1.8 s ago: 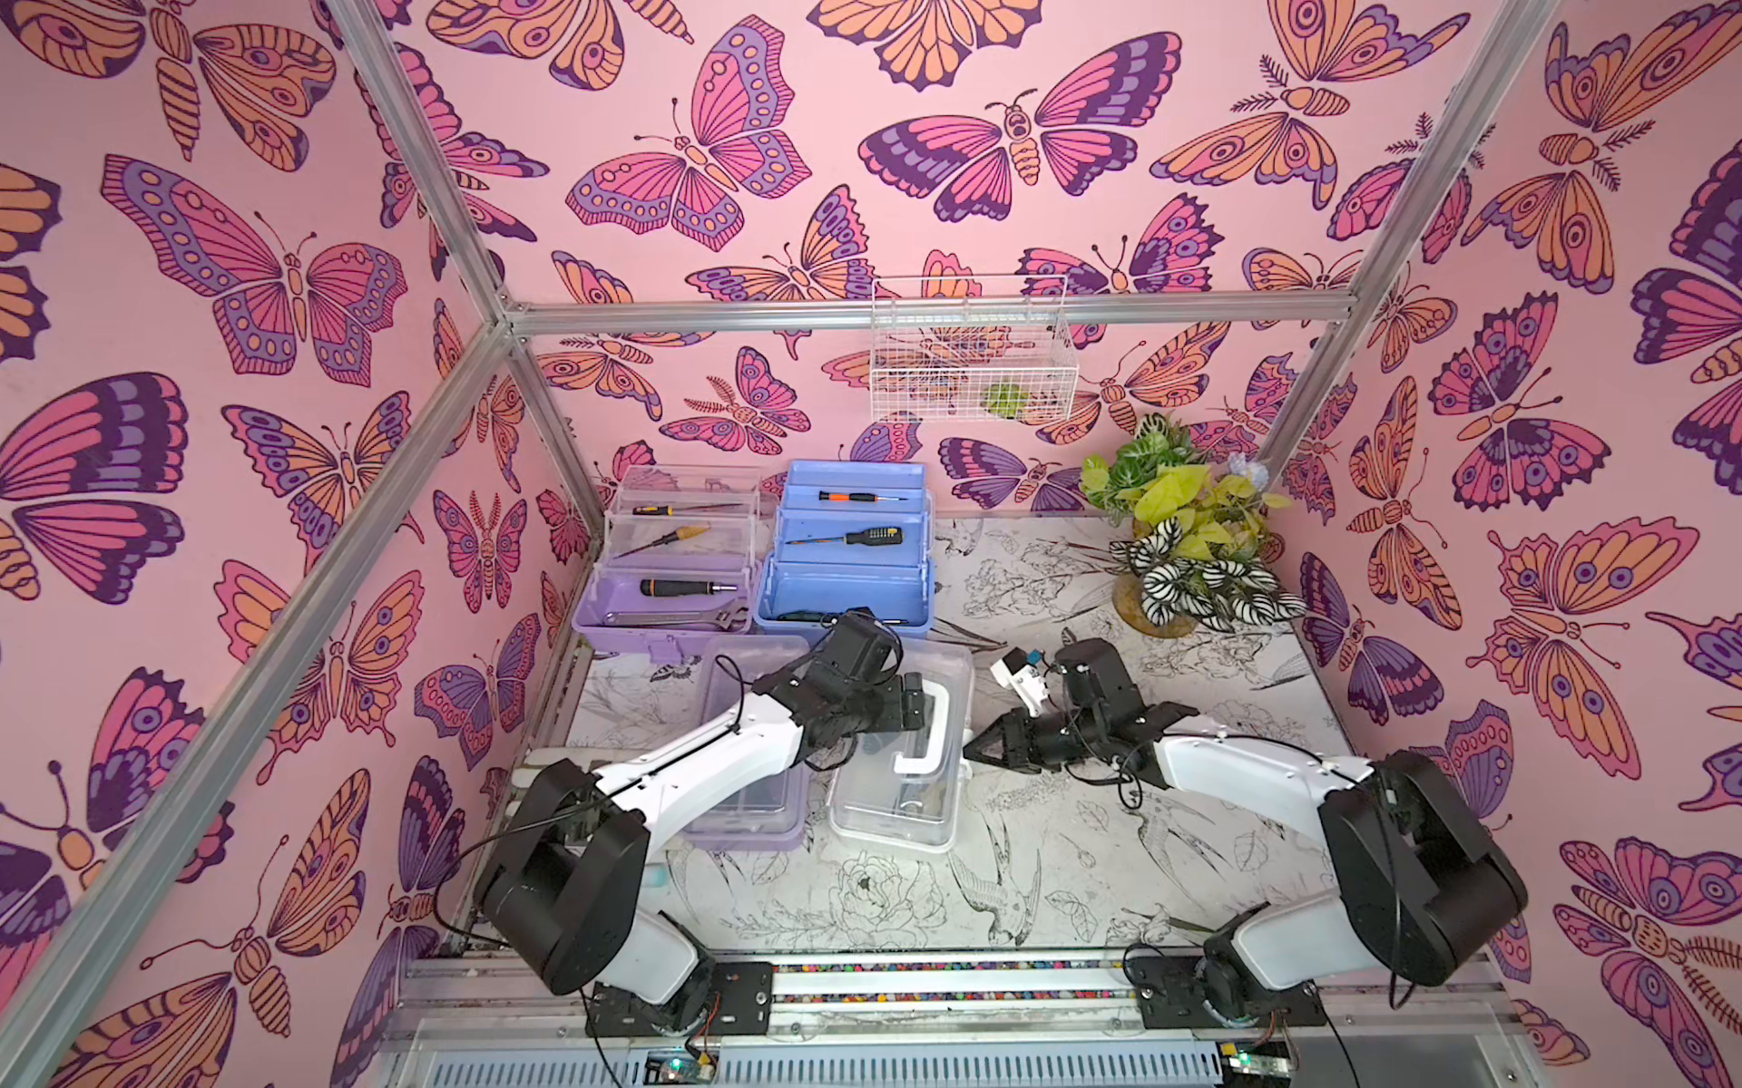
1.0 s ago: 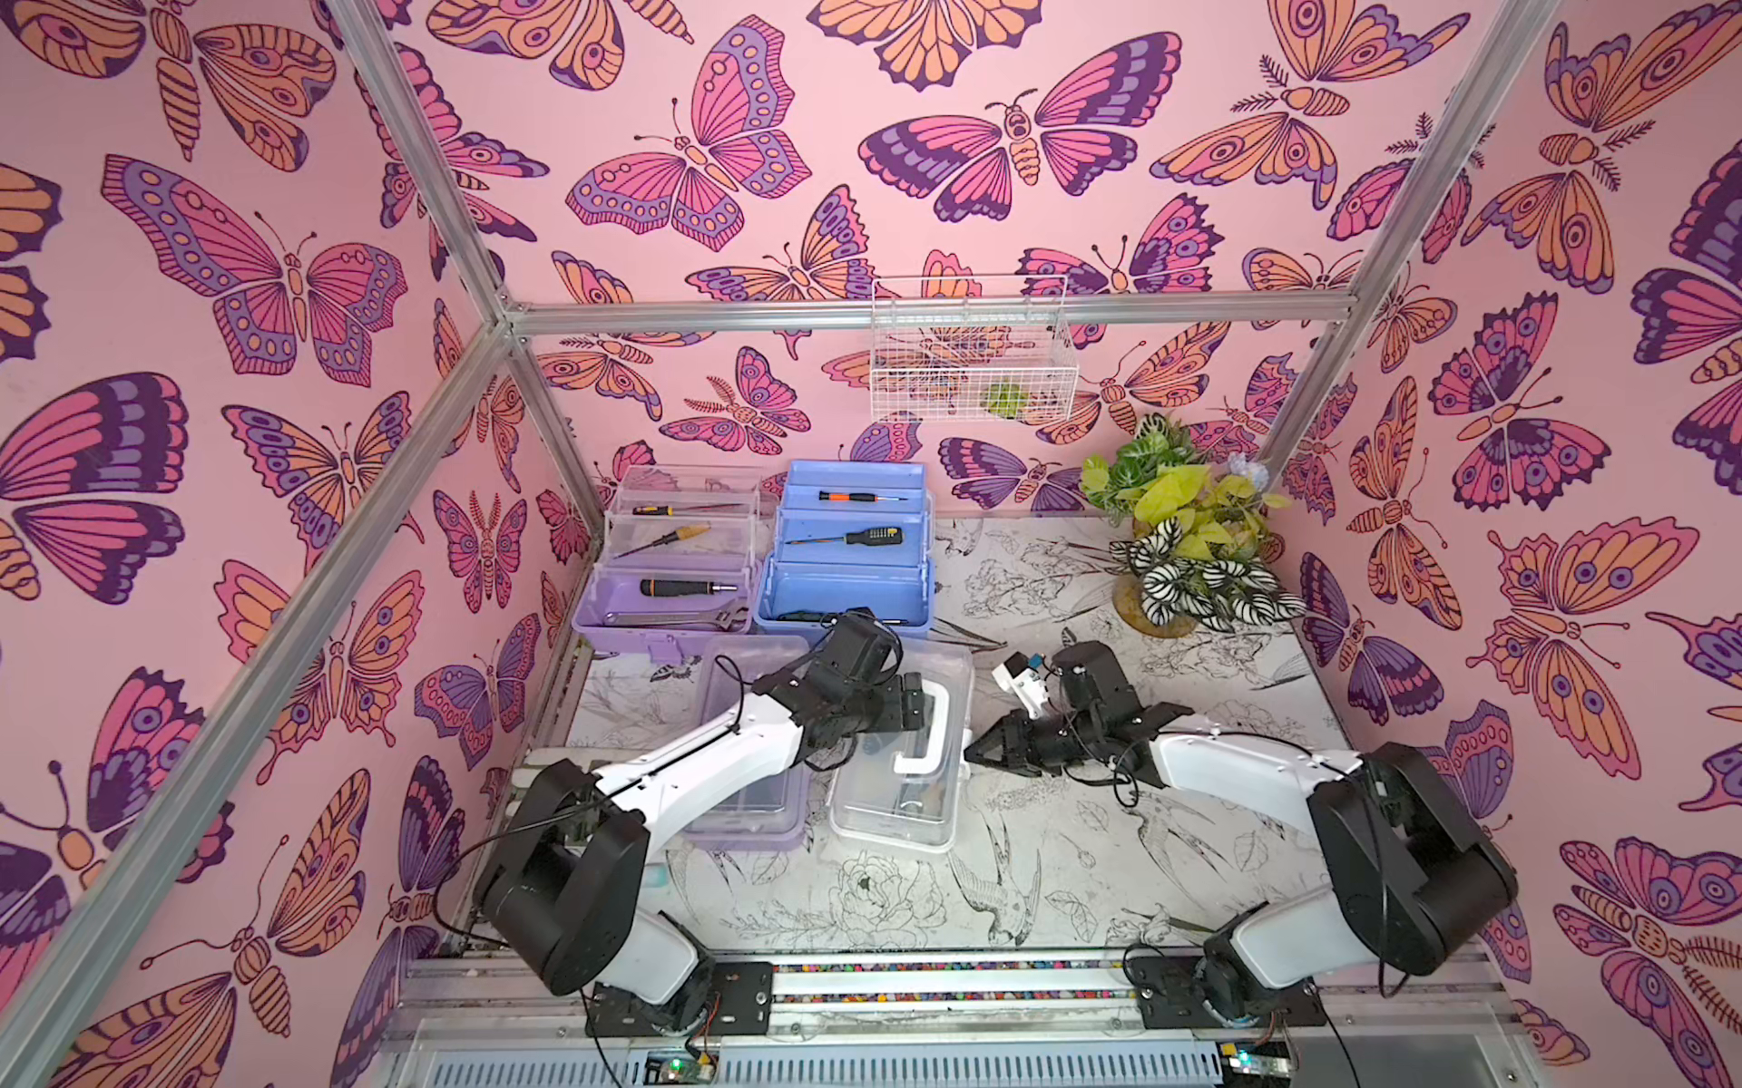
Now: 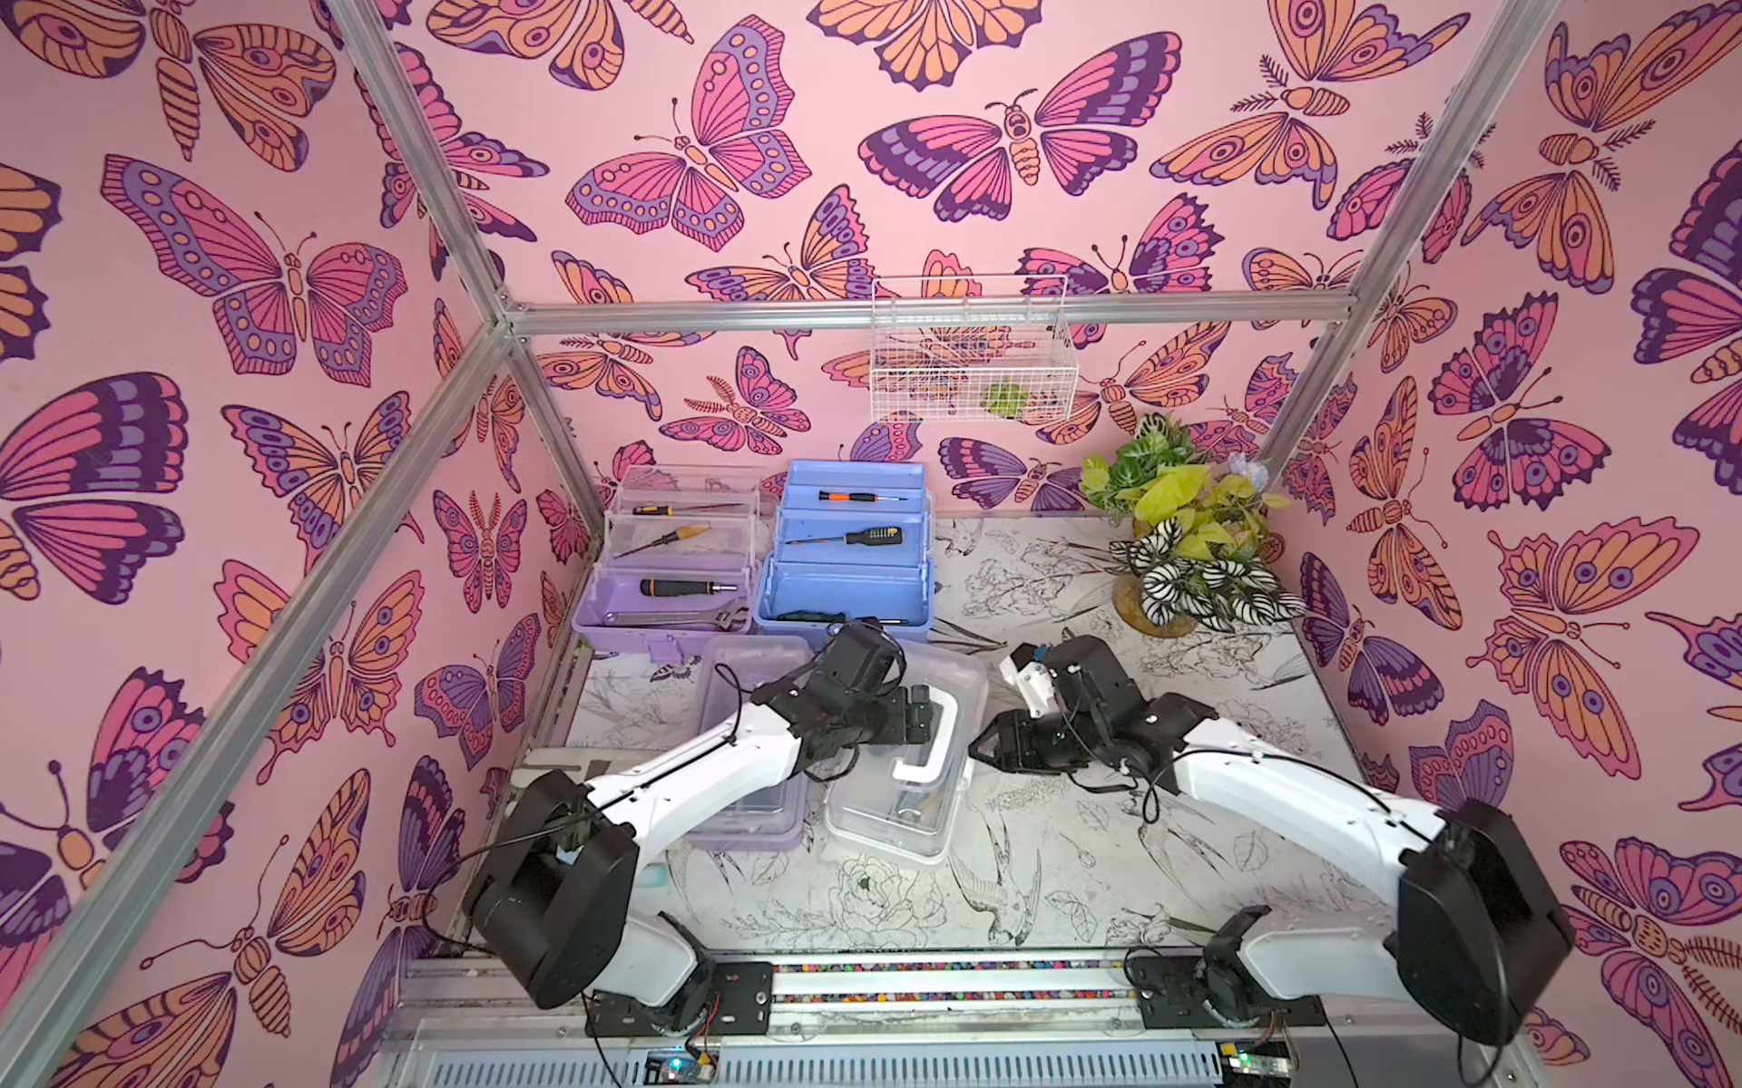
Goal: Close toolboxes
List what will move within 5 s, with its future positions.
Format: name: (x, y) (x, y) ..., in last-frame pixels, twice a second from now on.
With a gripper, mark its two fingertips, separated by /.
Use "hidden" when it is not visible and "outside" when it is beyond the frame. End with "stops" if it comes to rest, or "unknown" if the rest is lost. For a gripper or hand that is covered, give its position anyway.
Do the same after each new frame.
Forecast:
clear toolbox with white handle: (906, 753) (906, 755) (934, 751) (1009, 705) (1037, 667) (1058, 636) (1057, 632) (1056, 607) (1056, 571) stops
left gripper: (928, 734)/(928, 694) (883, 723)/(885, 680) (854, 728)/(858, 681) (844, 737)/(846, 688) (841, 742)/(843, 693) (837, 746)/(840, 697) (832, 752)/(835, 703) stops
right gripper: (969, 756)/(972, 745) (940, 760)/(937, 726) (953, 749)/(946, 705) (1016, 686)/(1011, 645) (1028, 657)/(1021, 616) (1037, 645)/(1029, 604) (1037, 700)/(1031, 659) (1040, 683)/(1034, 642) (1045, 653)/(1040, 615) (1040, 653)/(1034, 609) (985, 659)/(984, 619)

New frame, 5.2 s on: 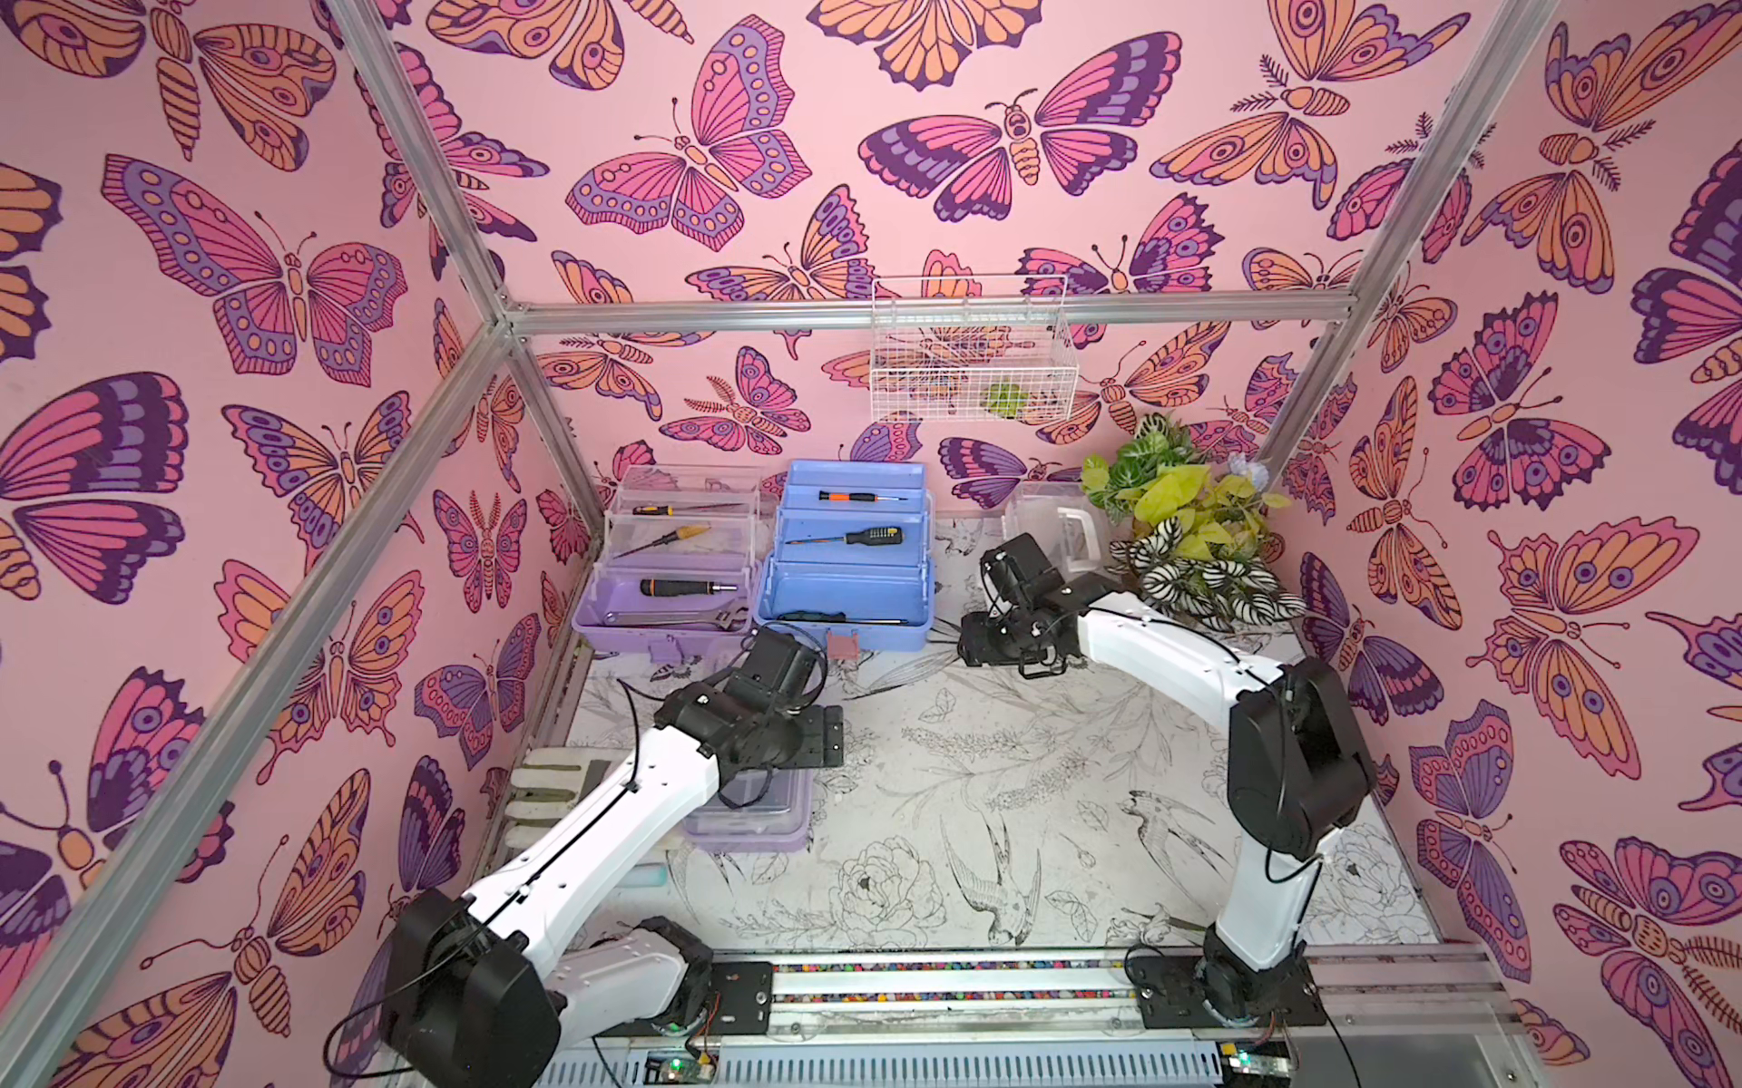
purple toolbox with clear lid: (754, 743) (855, 745) (900, 741) (945, 744) (1018, 750) (1092, 756) stops
blue toolbox with white lid: (846, 555) (846, 555) (846, 555) (846, 555) (846, 555) (846, 555) (849, 609) (844, 698) (836, 721) stops
left gripper: (841, 762)/(841, 713) (931, 764)/(935, 714) (887, 717)/(888, 669) (834, 669)/(833, 625) (840, 642)/(843, 602) (846, 615)/(852, 579) (857, 683)/(866, 645) (878, 782)/(884, 739) (851, 735)/(852, 688) (787, 644)/(786, 597) (776, 657)/(775, 614)
right gripper: (964, 661)/(964, 623) (1025, 687)/(1026, 644) (980, 725)/(979, 681) (974, 744)/(972, 699) (1050, 750)/(1051, 703) (1127, 756)/(1130, 707) stops

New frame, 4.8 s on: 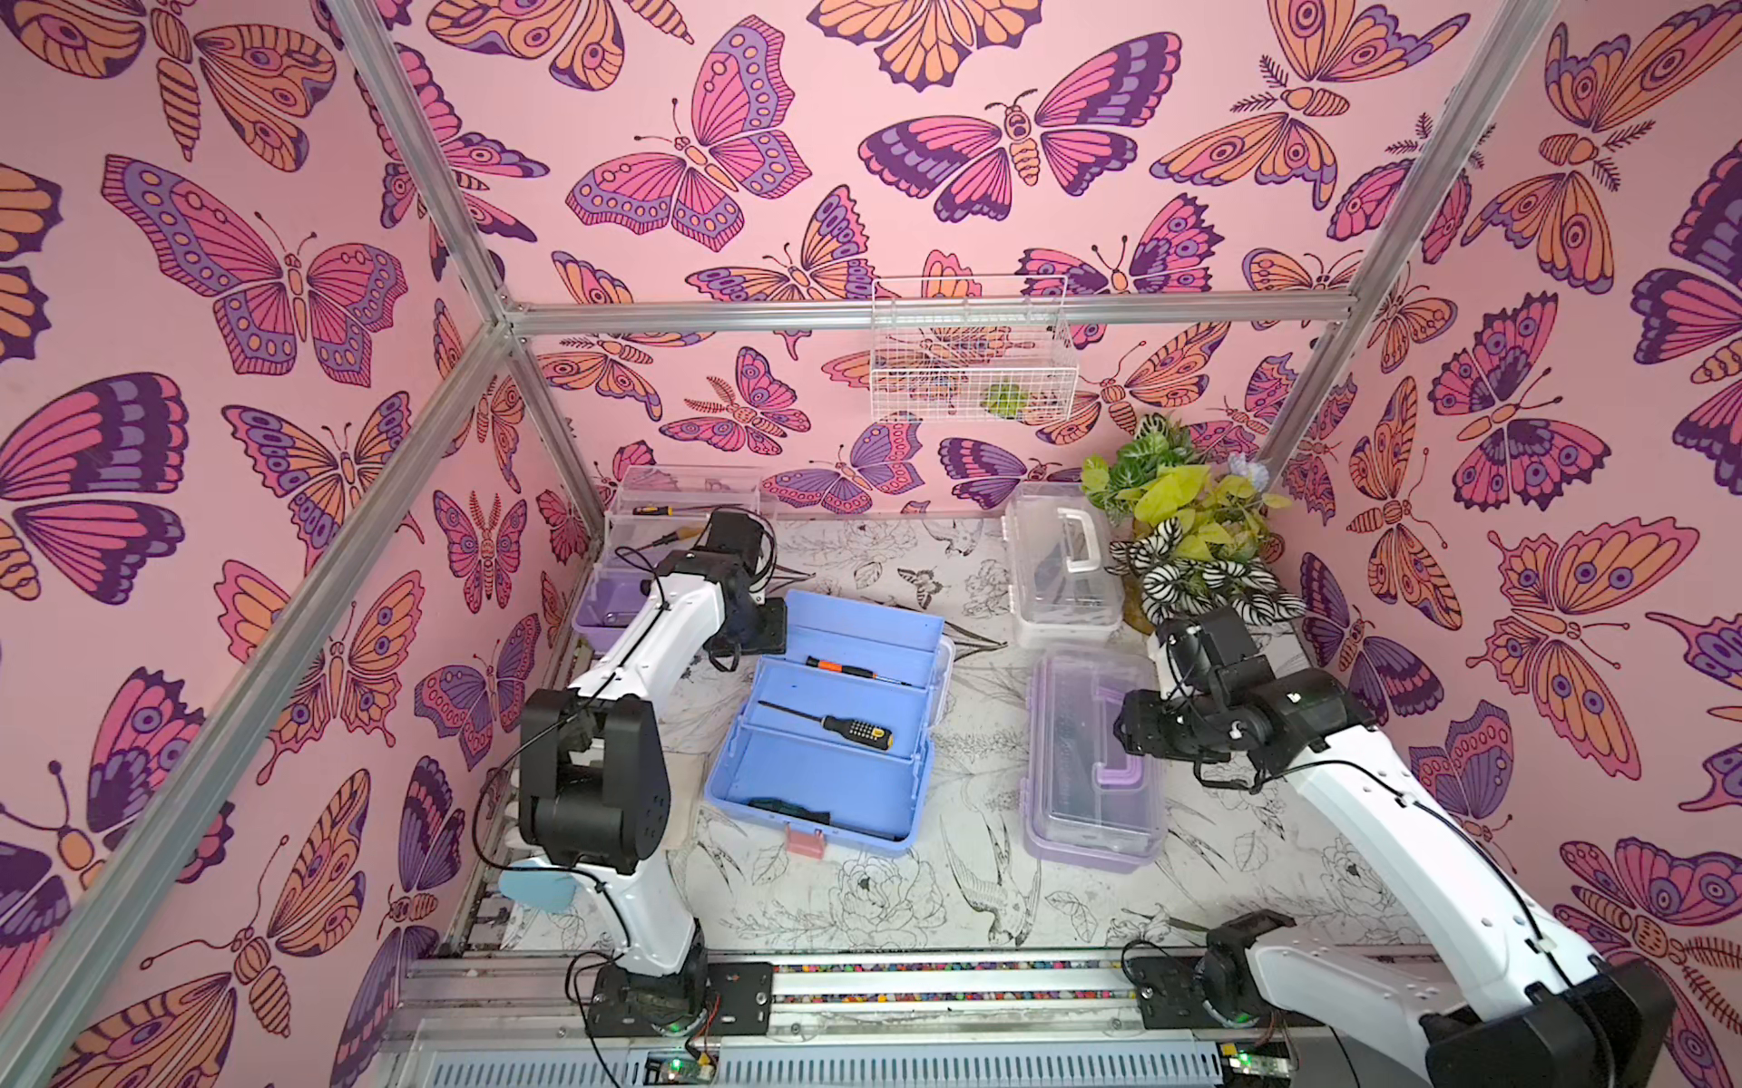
purple toolbox with clear lid: (1092, 756) (1092, 756) (1040, 748) (988, 740) (983, 737) (983, 737) (953, 677) (937, 625) (942, 600) (951, 593) (955, 593)
blue toolbox with white lid: (836, 721) (825, 729) (800, 745) stops
left gripper: (784, 647)/(784, 604) (765, 672)/(762, 628) (708, 699)/(702, 653) (702, 702)/(697, 656) (716, 694)/(708, 647) (833, 661)/(836, 607) (914, 653)/(921, 603) (934, 614)/(937, 570) (931, 581)/(931, 540) (940, 566)/(940, 525) (948, 552)/(948, 511)
right gripper: (1119, 748)/(1124, 699) (1116, 751)/(1121, 702) (1064, 748)/(1067, 702) (1004, 696)/(1004, 650) (1045, 759)/(1040, 713) (1042, 838)/(1032, 789) (986, 764)/(983, 719) (962, 700)/(960, 657) (1014, 695)/(1013, 651) (1046, 709)/(1046, 667) (993, 701)/(993, 662)

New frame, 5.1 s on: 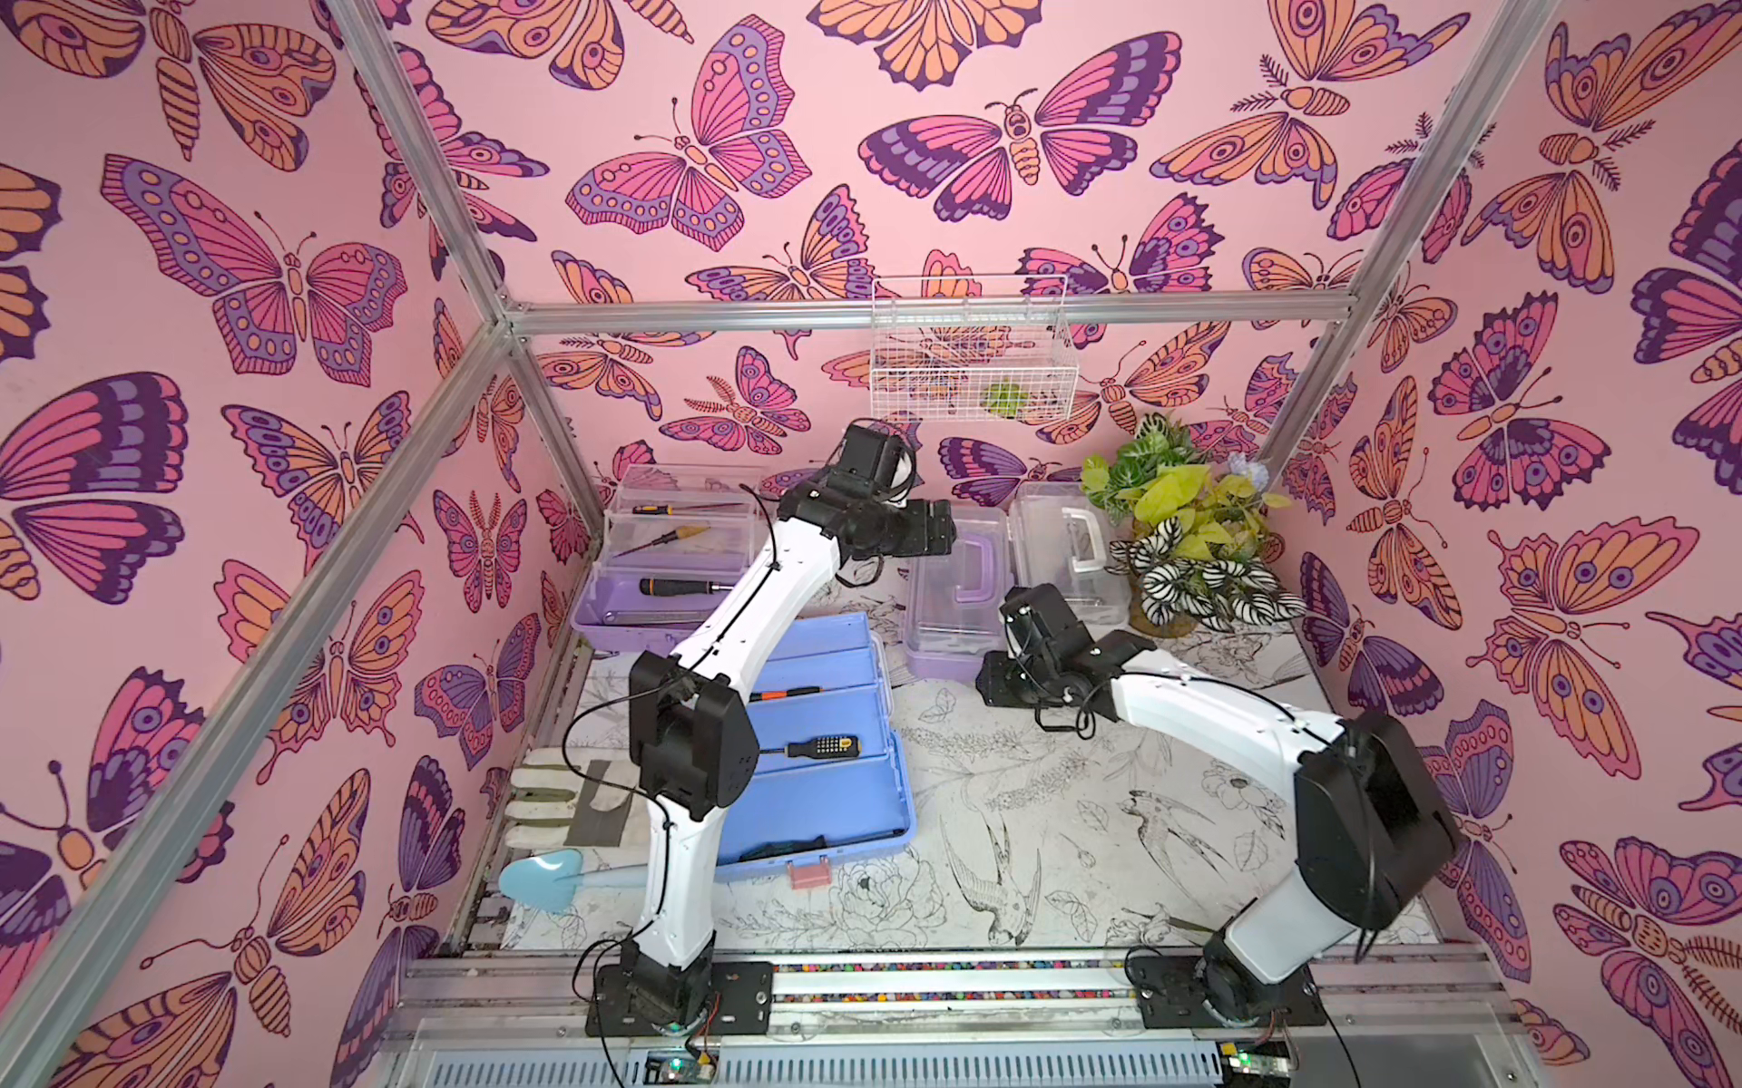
purple toolbox with clear lid: (955, 593) (955, 574) (955, 558) stops
blue toolbox with white lid: (800, 745) (800, 745) (800, 745) (800, 745) (816, 743) (854, 736) (893, 730) (901, 729) (924, 772) (961, 756) (958, 756)
left gripper: (950, 549)/(950, 509) (944, 571)/(940, 537) (958, 564)/(952, 530) (927, 566)/(924, 527) (870, 588)/(871, 546) (854, 645)/(856, 604) (839, 701)/(841, 663) (838, 715)/(838, 677) (836, 720)/(838, 680) (830, 751)/(825, 707) (825, 792)/(822, 767)
right gripper: (983, 699)/(983, 661) (962, 650)/(965, 615) (978, 633)/(979, 597) (971, 702)/(966, 659) (942, 791)/(932, 744) (977, 775)/(967, 727) (1011, 759)/(1003, 711) (1000, 776)/(995, 727) (1019, 765)/(1011, 719) (1053, 740)/(1045, 696) (1053, 737)/(1045, 694)

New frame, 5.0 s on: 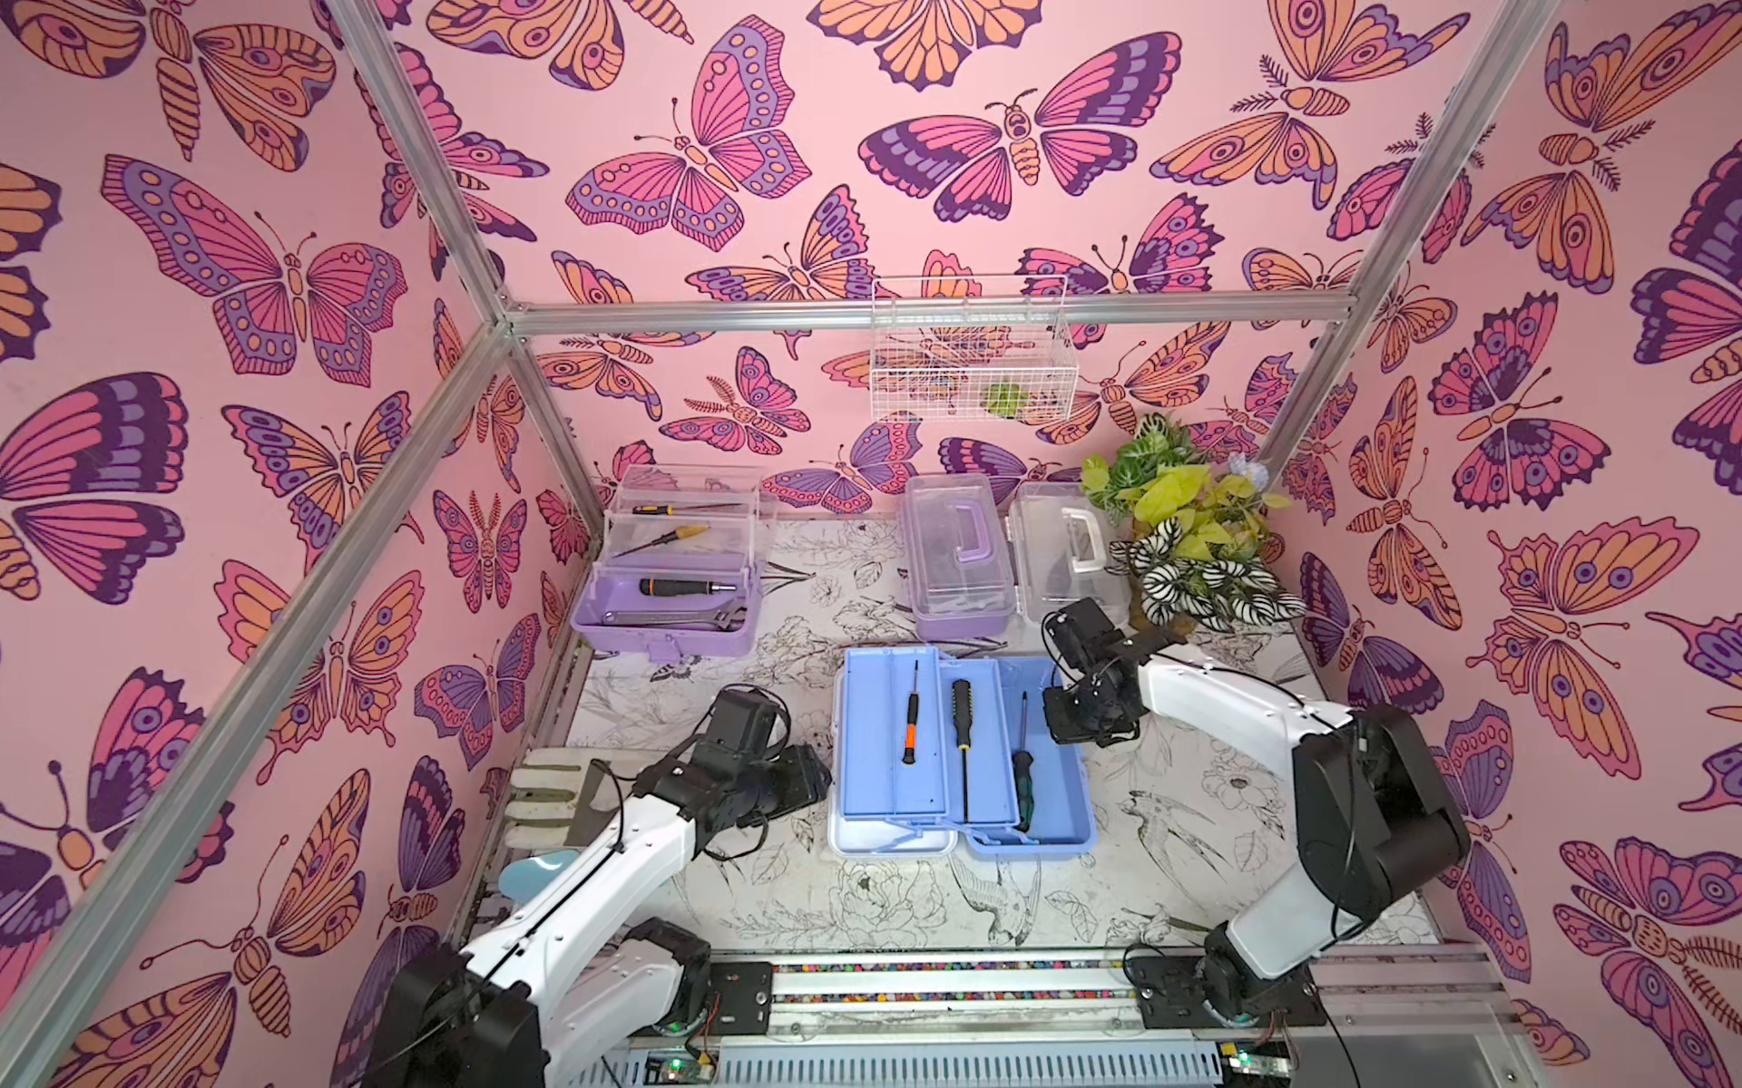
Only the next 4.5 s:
left gripper: (825, 792)/(822, 767) (836, 802)/(836, 772) (833, 786)/(833, 745) (839, 776)/(843, 730) (865, 768)/(876, 719) (921, 761)/(936, 710) (990, 765)/(1007, 712) (985, 772)/(1007, 715) (939, 762)/(950, 707) (966, 751)/(980, 699)
right gripper: (1053, 737)/(1045, 694) (1059, 743)/(1051, 699) (1064, 726)/(1072, 699) (1049, 732)/(1055, 715) (1041, 731)/(1046, 719) (1038, 727)/(1044, 716) (1035, 728)/(1041, 715) (1032, 729)/(1037, 715) (1037, 729)/(1042, 715) (1018, 734)/(1023, 715)

